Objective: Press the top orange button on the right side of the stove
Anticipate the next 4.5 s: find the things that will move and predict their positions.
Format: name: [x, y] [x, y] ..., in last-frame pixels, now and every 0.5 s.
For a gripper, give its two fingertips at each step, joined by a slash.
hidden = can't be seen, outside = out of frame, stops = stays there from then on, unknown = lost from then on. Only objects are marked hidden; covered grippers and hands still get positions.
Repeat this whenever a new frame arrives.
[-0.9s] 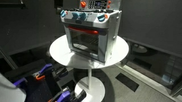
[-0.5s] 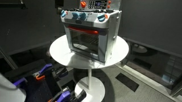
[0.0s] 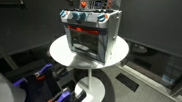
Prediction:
black robot gripper: [70, 6]/[72, 6] outside outside outside [111, 3]/[113, 3] [112, 3]/[113, 3] [112, 4]/[114, 3] [112, 3]/[114, 3] outside outside

